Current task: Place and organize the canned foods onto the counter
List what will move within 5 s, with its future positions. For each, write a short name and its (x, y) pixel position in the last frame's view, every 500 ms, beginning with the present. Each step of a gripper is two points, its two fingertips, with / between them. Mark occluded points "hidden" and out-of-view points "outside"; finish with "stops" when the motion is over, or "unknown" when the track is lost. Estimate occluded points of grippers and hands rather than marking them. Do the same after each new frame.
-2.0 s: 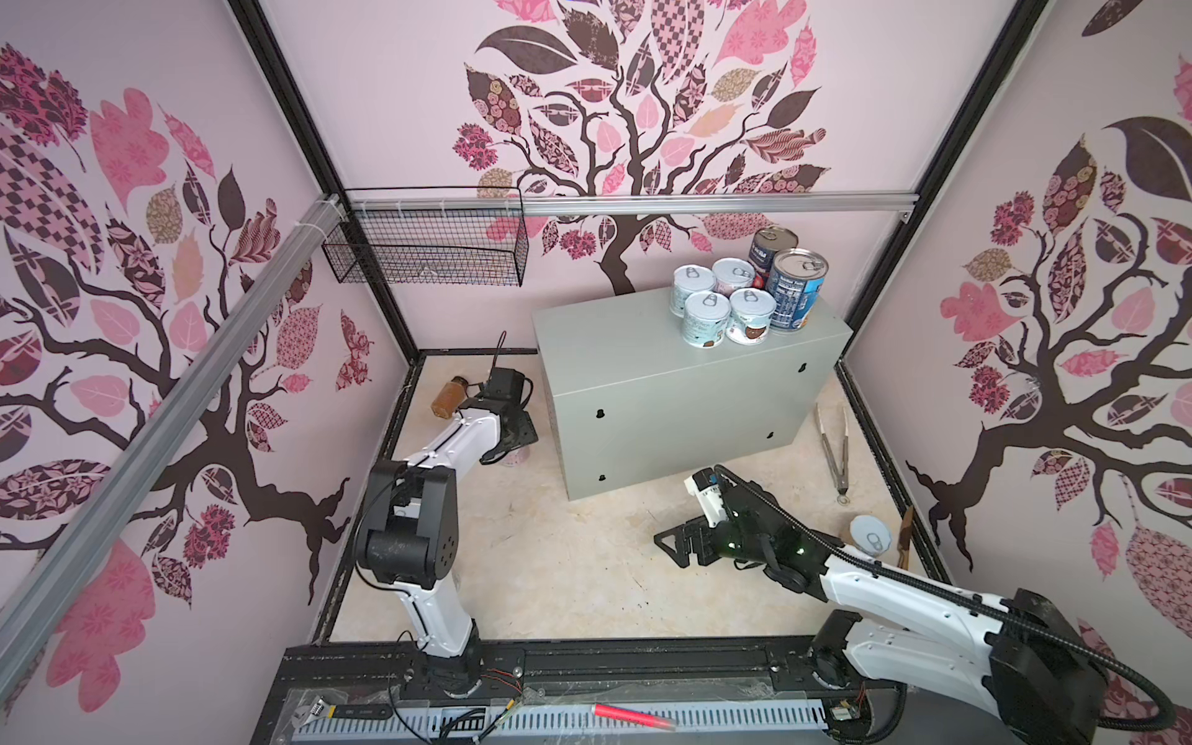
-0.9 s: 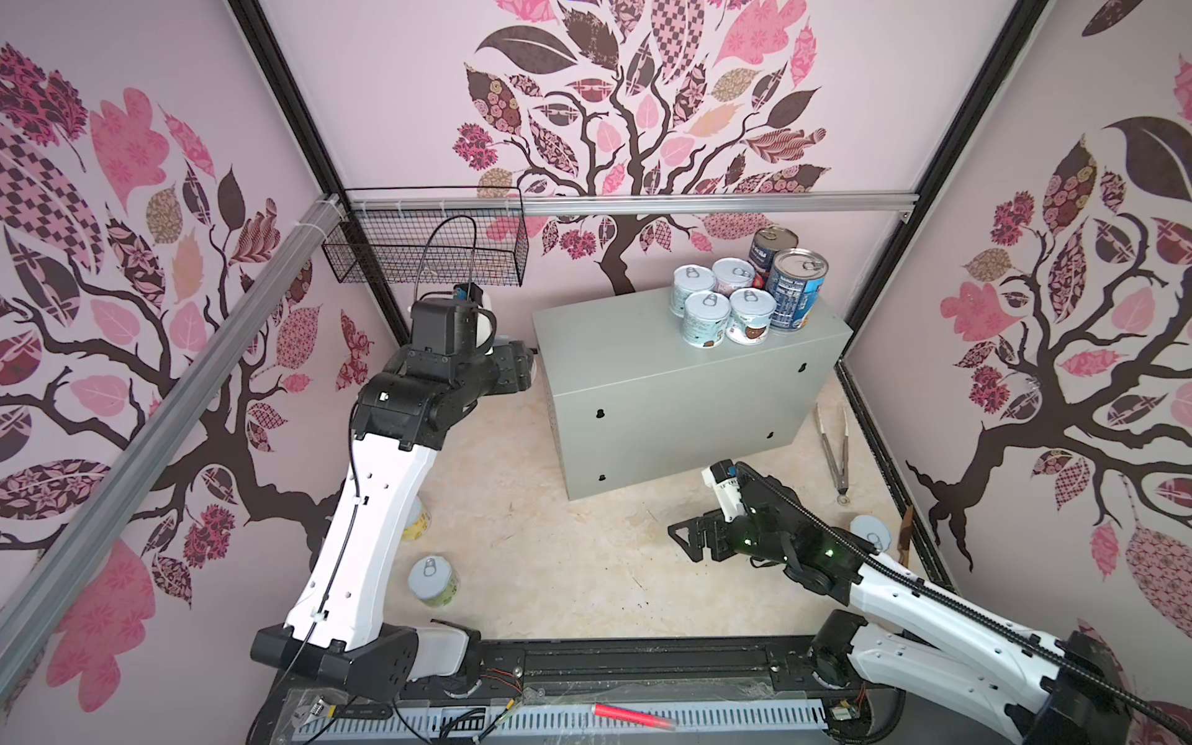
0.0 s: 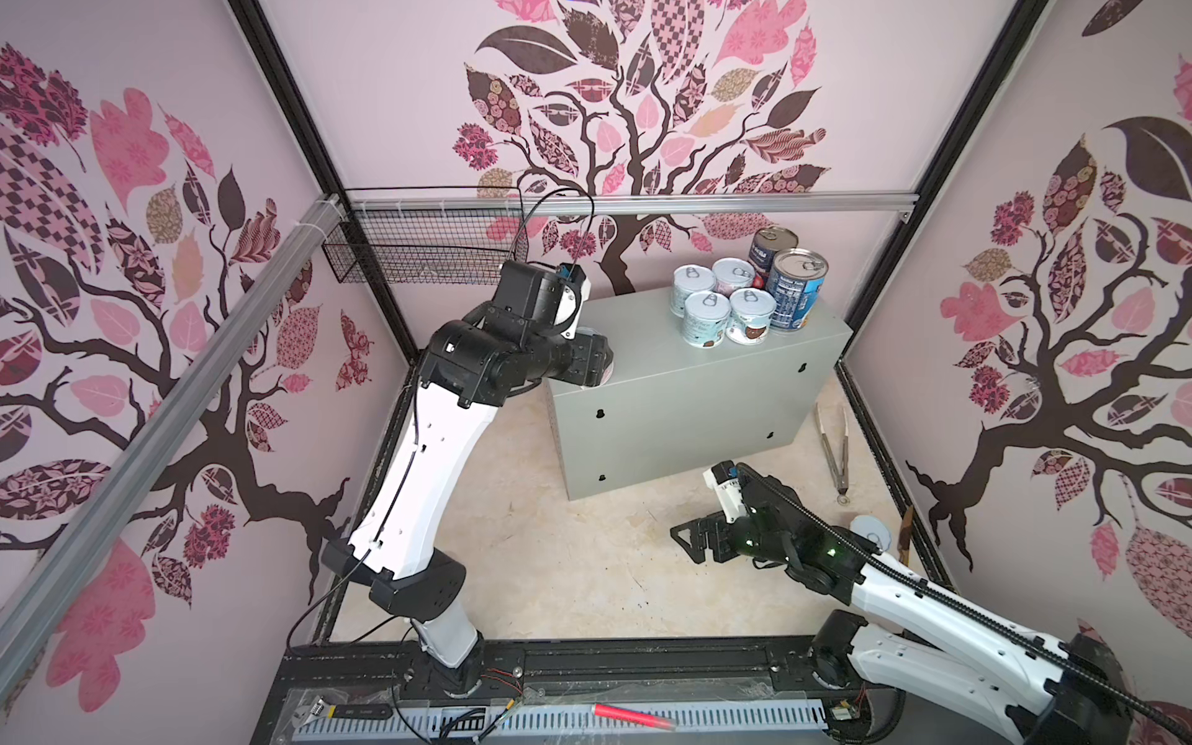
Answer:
pink can: (590, 356) (603, 350) (603, 350) (603, 350) (603, 350) (607, 345) (619, 327) (631, 310) (642, 301) (648, 296) (650, 292)
robot's left gripper: (565, 346)/(605, 355) (580, 337)/(620, 349) (588, 331)/(634, 344) (559, 325)/(606, 340) (569, 367)/(597, 376) (583, 364)/(612, 372) (598, 346)/(626, 353) (607, 325)/(634, 331) (620, 316)/(646, 322) (624, 310)/(650, 316) (626, 308)/(652, 314)

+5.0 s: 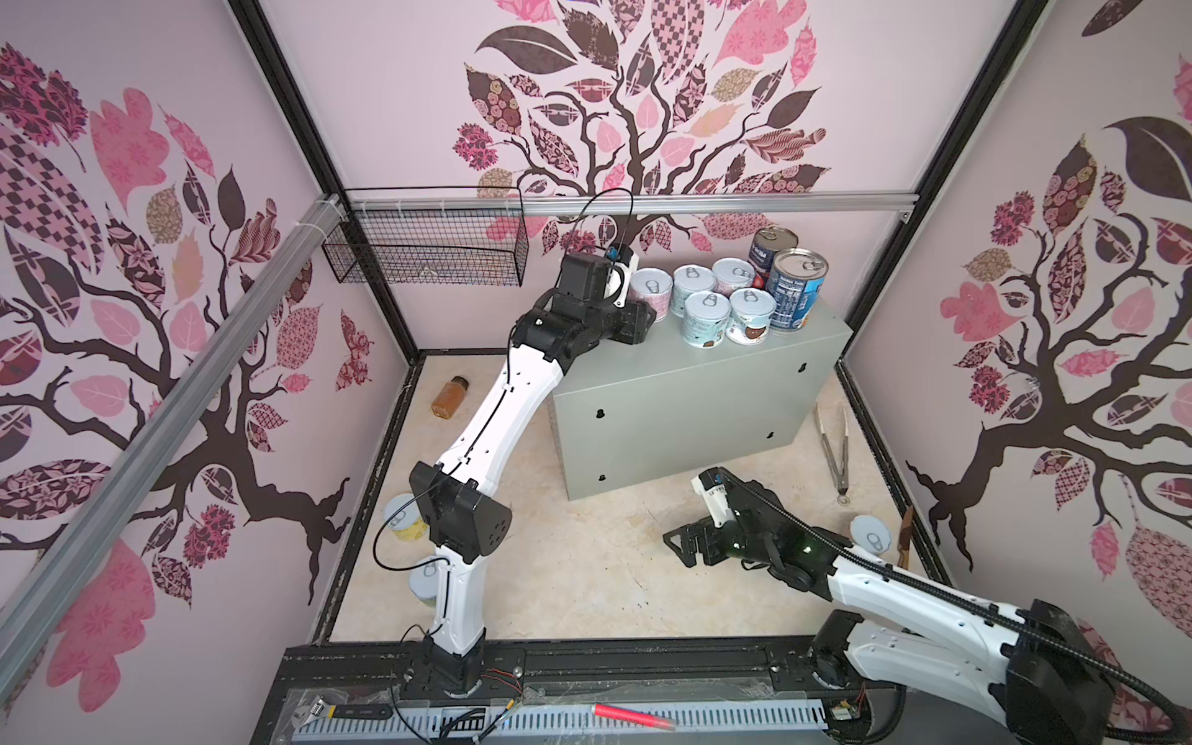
robot's left gripper: (626, 309)/(652, 314) (620, 305)/(655, 313) (587, 313)/(633, 321) (547, 375)/(599, 380) (480, 439)/(537, 434) (426, 527)/(477, 496) (417, 578)/(455, 534) (424, 596)/(452, 548) (425, 601)/(449, 553) (425, 604)/(442, 561) (428, 590)/(442, 554)
robot's right gripper: (664, 539)/(699, 525) (665, 539)/(700, 526) (683, 523)/(725, 516) (729, 501)/(779, 512) (753, 495)/(803, 514) (707, 514)/(753, 519) (679, 532)/(723, 529) (672, 537)/(715, 532) (668, 536)/(710, 528) stops

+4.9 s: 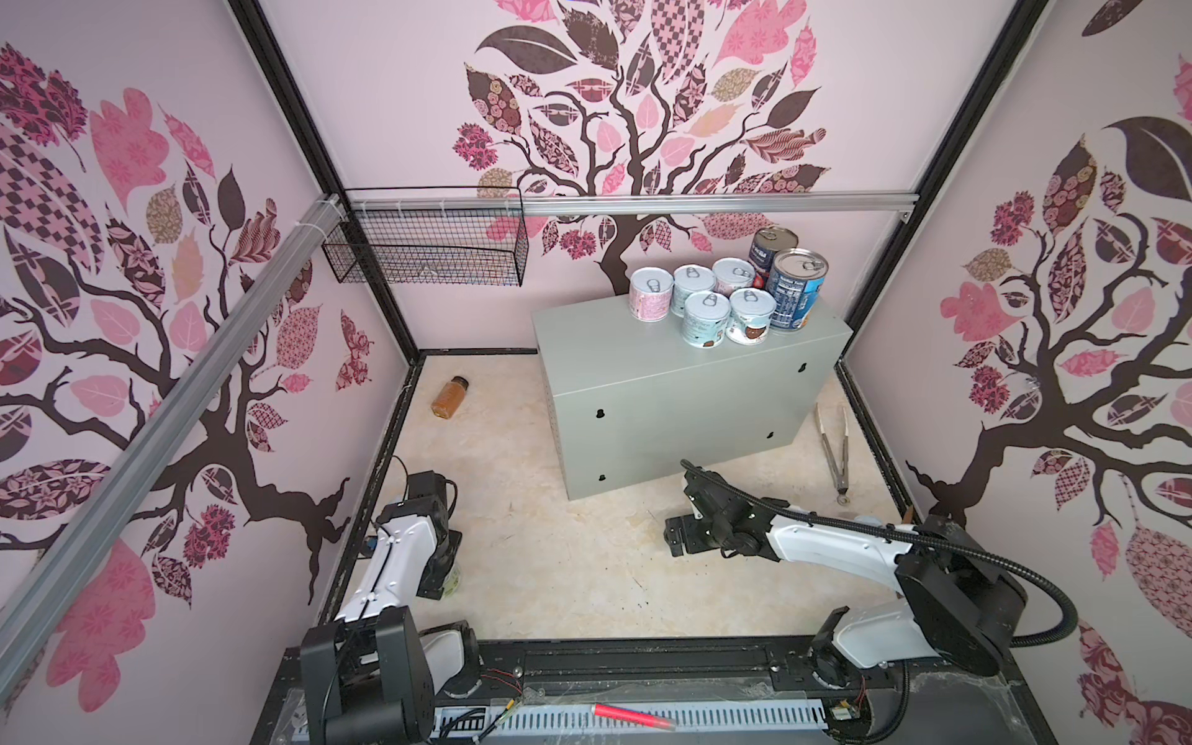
green can: (434, 572) hidden hidden hidden hidden (557, 361) (574, 359) (582, 355) (589, 346) hidden hidden
robot's left gripper: (427, 593)/(441, 557) (428, 553)/(451, 521) (426, 506)/(459, 483) (442, 446)/(478, 429) (448, 363)/(490, 353) (513, 352)/(555, 355) (549, 353)/(590, 362) (556, 347)/(596, 356) (565, 335)/(604, 344) (551, 339)/(591, 350) (534, 355)/(575, 366)

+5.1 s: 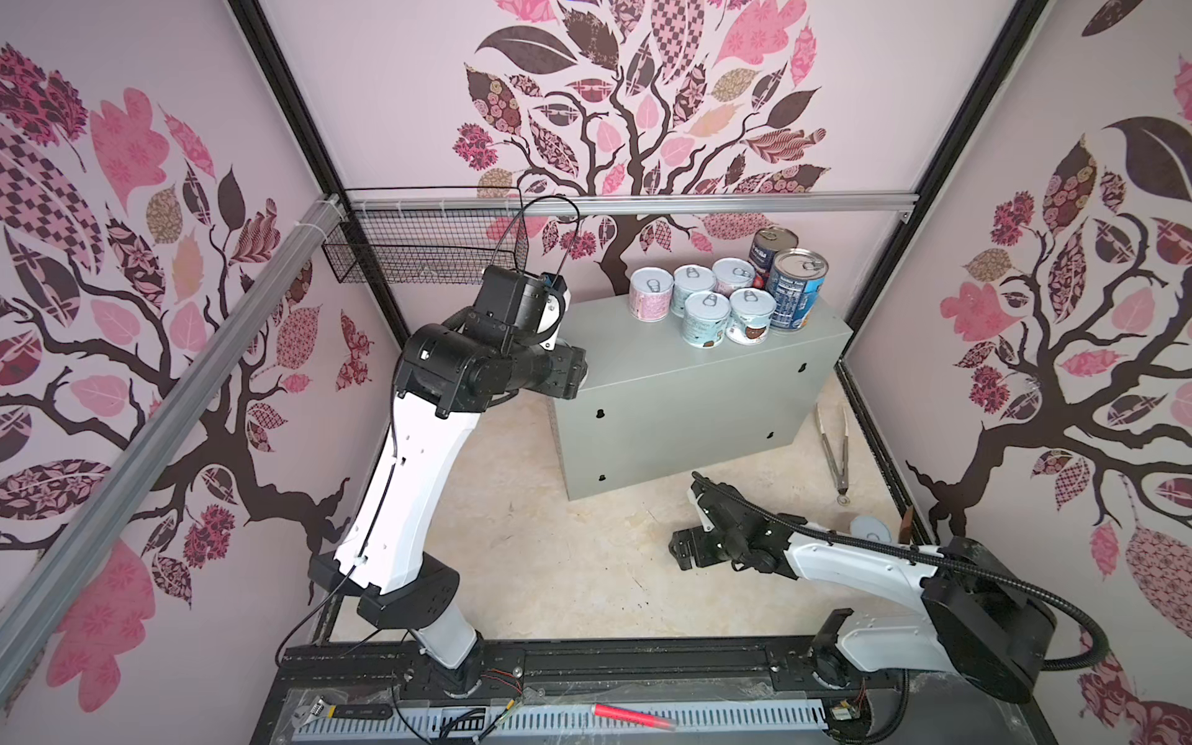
robot's left gripper: (537, 357)/(578, 368) (542, 357)/(582, 368) (538, 359)/(578, 370) (532, 370)/(572, 381) (536, 363)/(576, 374) (541, 359)/(581, 370) (548, 353)/(588, 364) (579, 325)/(618, 335) (578, 314)/(629, 327) (505, 320)/(544, 319) (529, 340)/(556, 339)

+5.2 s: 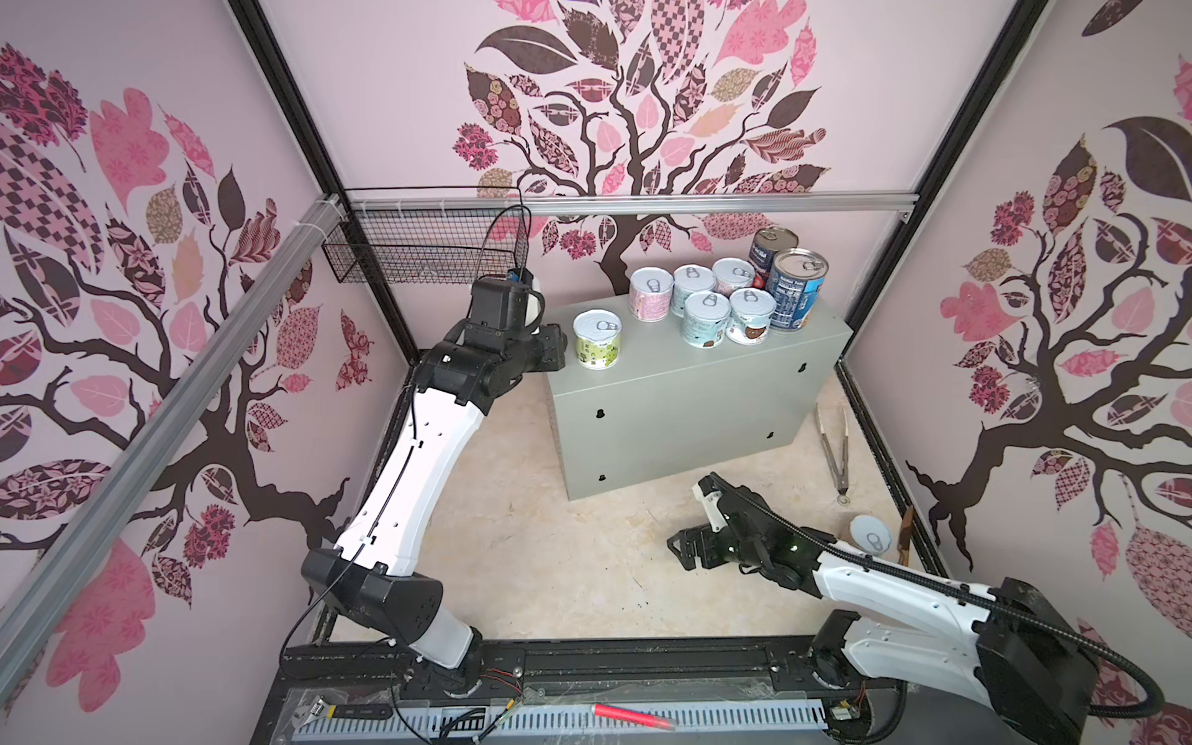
green can: (596, 339) (618, 339) (637, 337) (652, 334) stops
robot's left gripper: (538, 341)/(565, 340) (567, 339)/(593, 339) (587, 334)/(613, 333) (597, 325)/(622, 324) (602, 323)/(630, 322) (568, 325)/(611, 329) (535, 406)/(589, 416) (476, 445)/(531, 436) (411, 492)/(453, 453) (390, 532)/(424, 488) (397, 531)/(427, 495)
robot's right gripper: (668, 544)/(705, 533) (670, 550)/(707, 538) (671, 550)/(708, 537) (671, 548)/(708, 536) (672, 541)/(708, 529) (674, 487)/(704, 477) (701, 465)/(747, 466) (707, 486)/(753, 492) (695, 505)/(737, 510) (667, 521)/(703, 522) (660, 528)/(693, 527)

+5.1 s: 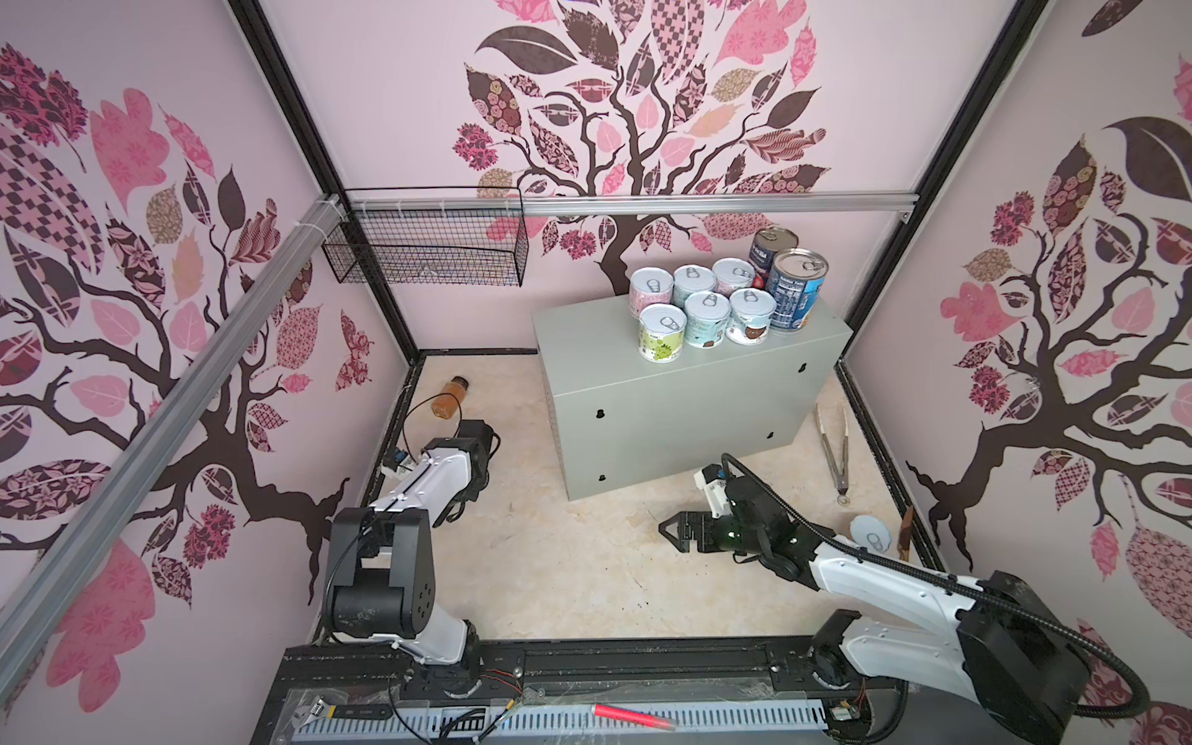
robot's left gripper: (398, 528)/(427, 491) (405, 536)/(432, 500) (396, 536)/(420, 500) (417, 516)/(444, 491) (496, 496)/(529, 484) (508, 522)/(542, 512) (502, 524)/(544, 509) (495, 525)/(538, 509) (502, 508)/(542, 494) (504, 507)/(541, 493) (499, 515)/(532, 504)

